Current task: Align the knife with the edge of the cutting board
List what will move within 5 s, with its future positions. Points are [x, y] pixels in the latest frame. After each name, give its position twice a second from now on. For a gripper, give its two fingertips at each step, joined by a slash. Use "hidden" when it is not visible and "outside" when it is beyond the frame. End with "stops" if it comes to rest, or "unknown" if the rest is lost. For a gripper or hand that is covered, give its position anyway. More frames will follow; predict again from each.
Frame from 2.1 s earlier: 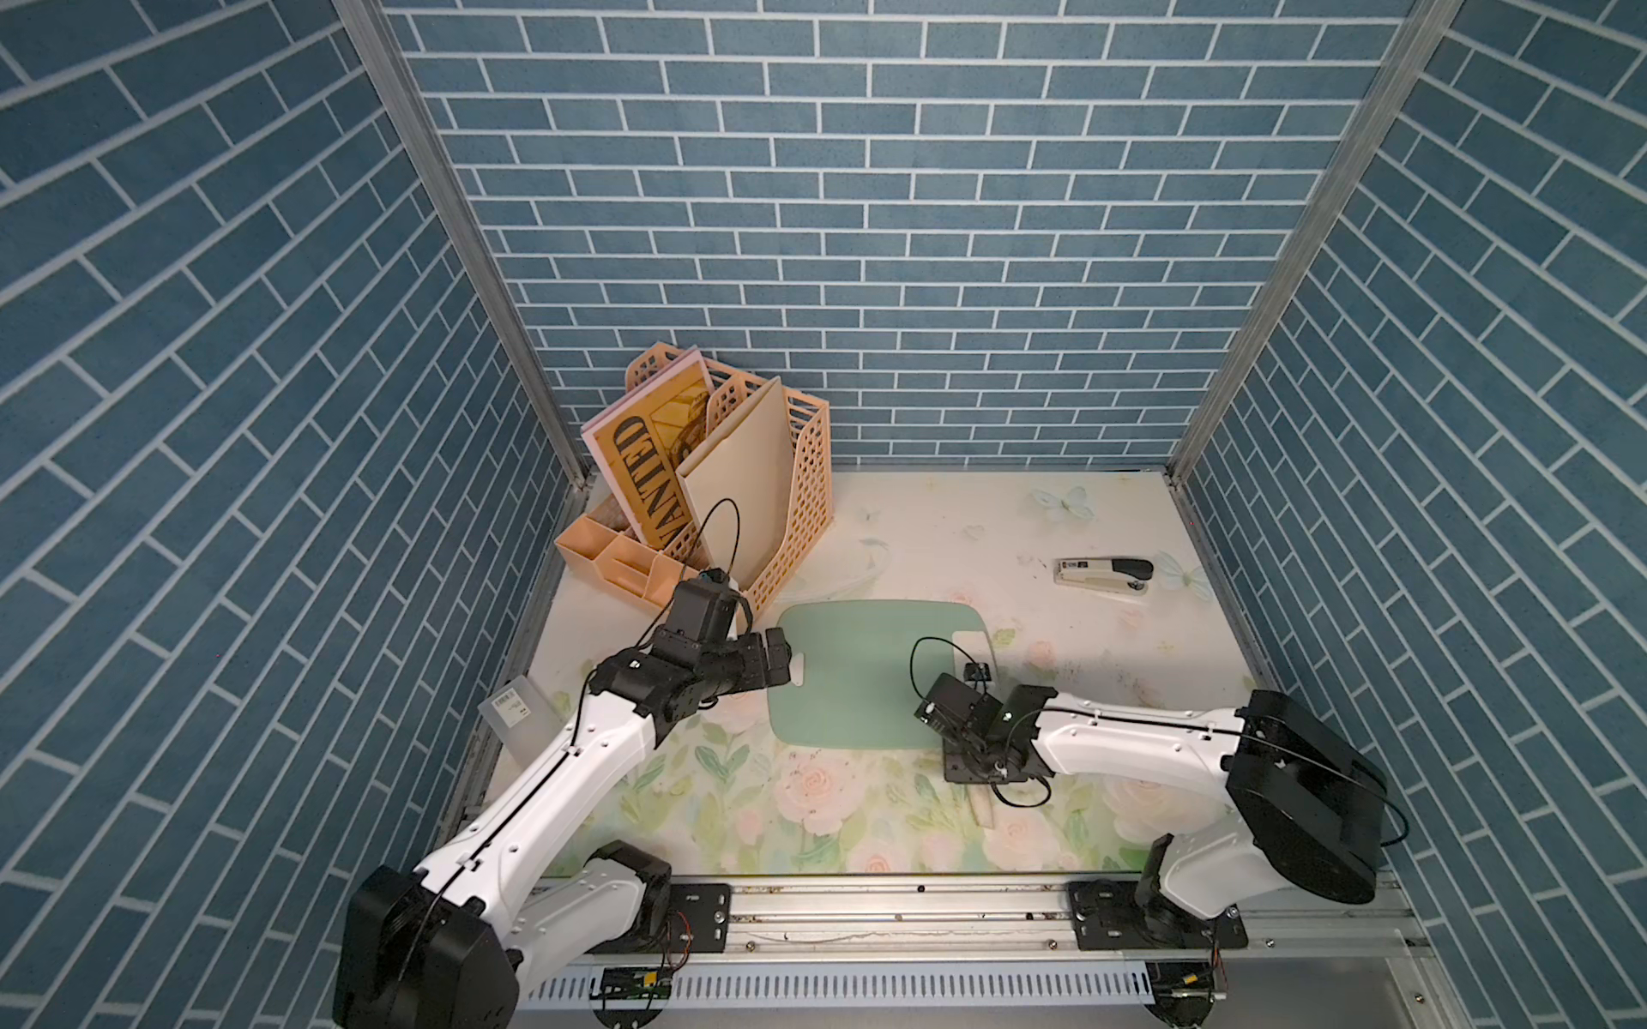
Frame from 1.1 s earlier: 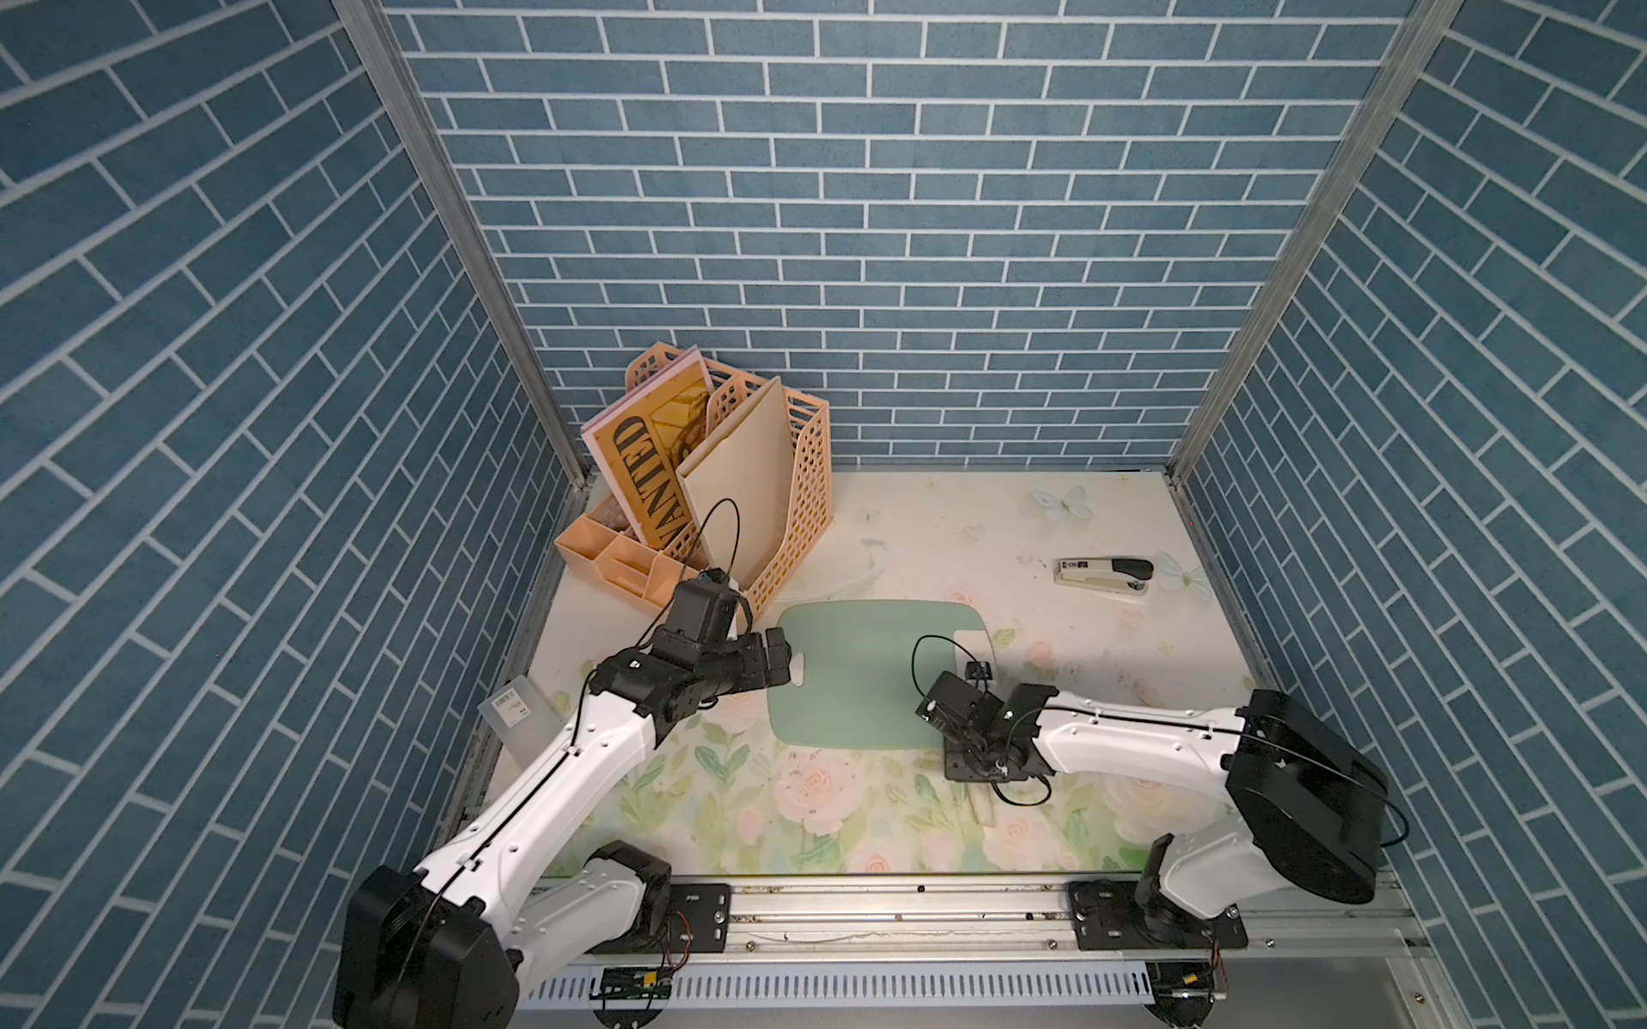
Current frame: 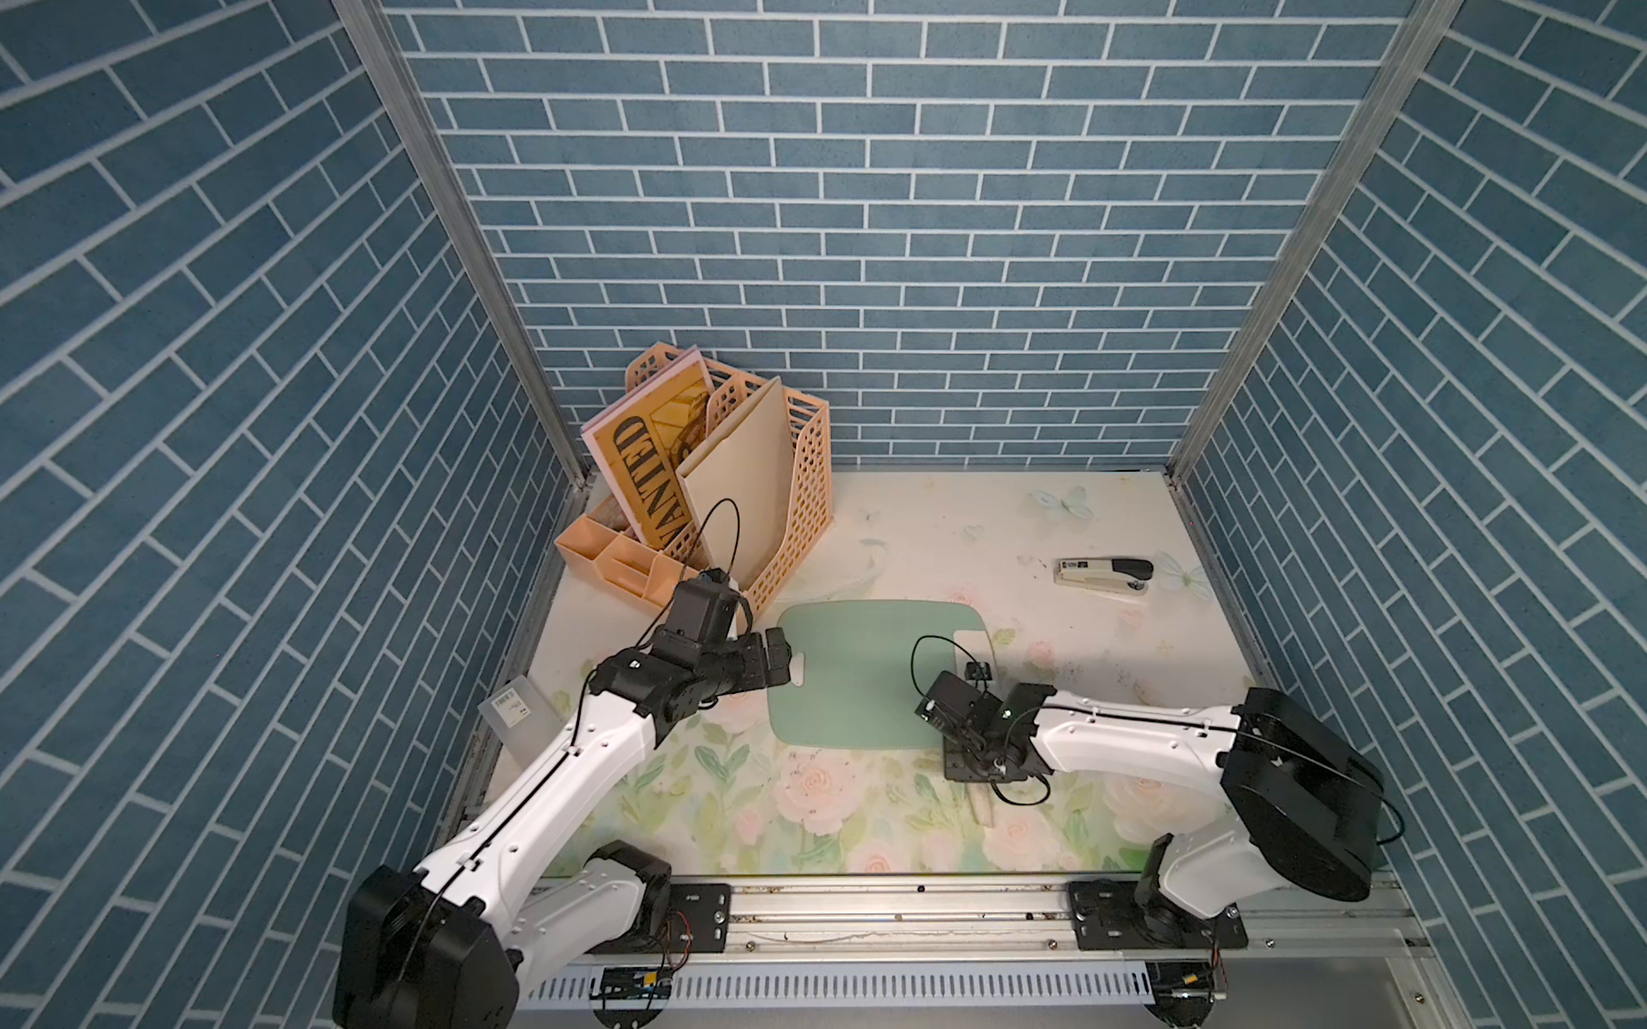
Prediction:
robot's left gripper: [724, 662]/[788, 651] [724, 662]/[788, 651] [724, 662]/[788, 651] [724, 662]/[788, 651] [725, 662]/[789, 651] [725, 662]/[789, 651] [726, 663]/[791, 652] [725, 662]/[790, 651] [715, 656]/[781, 644] [632, 623]/[702, 598] [627, 629]/[695, 616]
robot's right gripper: [961, 759]/[981, 760] [957, 758]/[982, 759] [956, 758]/[982, 759] [955, 758]/[982, 759] [952, 757]/[986, 758] [952, 758]/[989, 758] [948, 744]/[986, 745] [975, 577]/[1025, 581] [1046, 526]/[1109, 535] [1106, 633]/[1167, 653] [1121, 631]/[1183, 648]

